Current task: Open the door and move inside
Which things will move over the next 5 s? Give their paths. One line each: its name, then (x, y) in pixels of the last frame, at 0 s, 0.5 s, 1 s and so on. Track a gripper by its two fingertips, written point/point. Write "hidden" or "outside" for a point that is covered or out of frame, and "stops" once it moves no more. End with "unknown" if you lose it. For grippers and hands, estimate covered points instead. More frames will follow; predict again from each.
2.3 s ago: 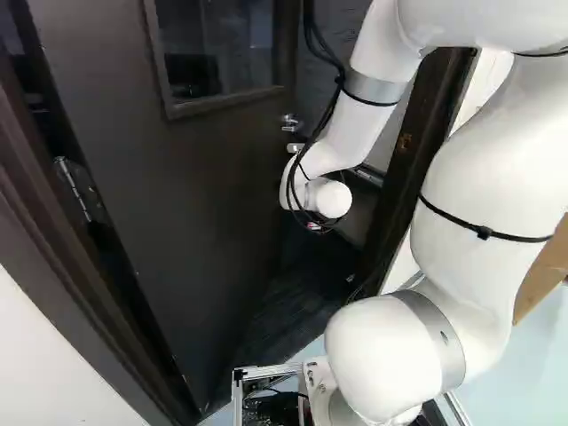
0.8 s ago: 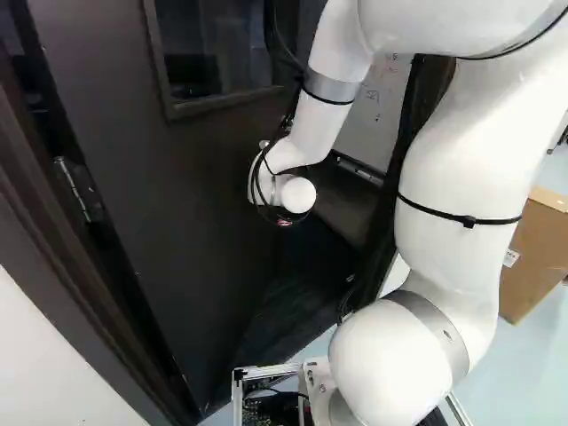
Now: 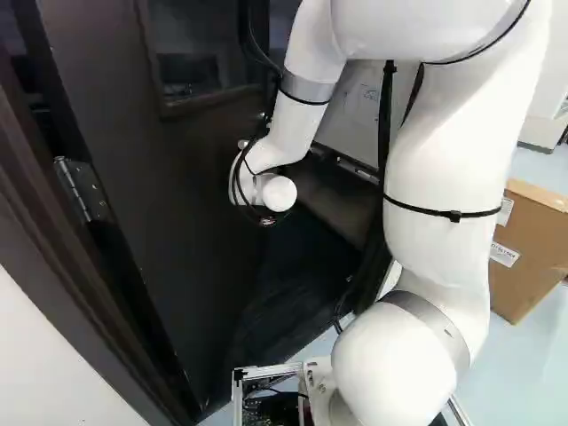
dark brown door with window: (171, 168) (162, 168) (155, 168) (147, 169) (139, 170) (130, 172) (122, 174) (115, 177) (109, 179) stops
robot's right gripper: (238, 178)/(272, 179) (222, 179)/(256, 177) (208, 179)/(243, 176) (196, 177)/(231, 174) (184, 176)/(219, 173) (170, 177)/(206, 173) (158, 179)/(195, 173) (146, 181)/(184, 173) (144, 182)/(181, 173) (156, 180)/(193, 172) (169, 178)/(205, 171)

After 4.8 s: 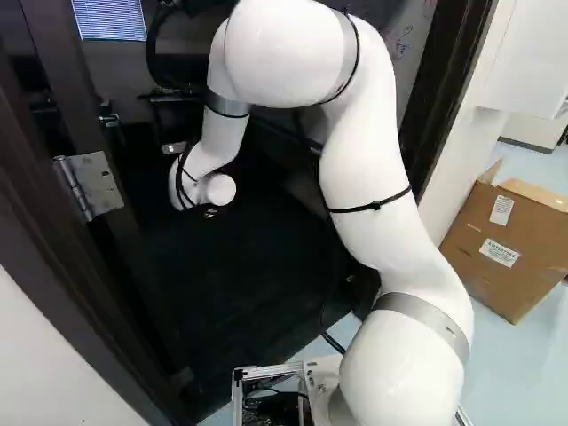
robot's right gripper: (164, 179)/(200, 171) (178, 177)/(213, 170) (192, 175)/(226, 169) (206, 174)/(239, 169) (219, 173)/(252, 169) (231, 173)/(263, 169) (240, 173)/(271, 169) (249, 175)/(280, 170) (261, 178)/(293, 173) (265, 178)/(297, 174) (265, 178)/(297, 174)

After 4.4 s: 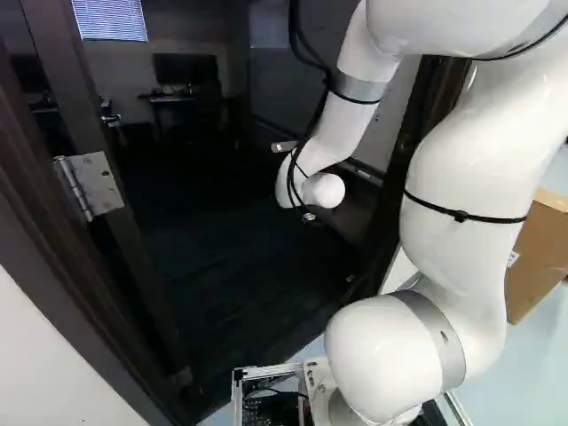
dark brown door with window: (106, 180) (104, 181) (102, 182) (104, 184) (107, 187) (106, 193) (99, 210) (92, 222) (86, 230) (81, 239) (75, 256)

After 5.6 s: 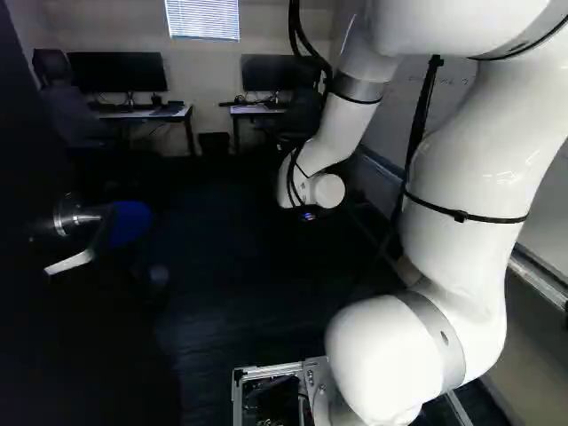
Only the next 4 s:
dark brown door with window: (64, 293) (51, 352) (48, 365) stops
robot's right gripper: (265, 178)/(297, 174) (265, 178)/(297, 174) (265, 178)/(297, 174) (267, 179)/(299, 174) (272, 180)/(306, 176) (282, 184)/(318, 181) (290, 190)/(328, 188) (294, 193)/(332, 191) (294, 193)/(332, 191)

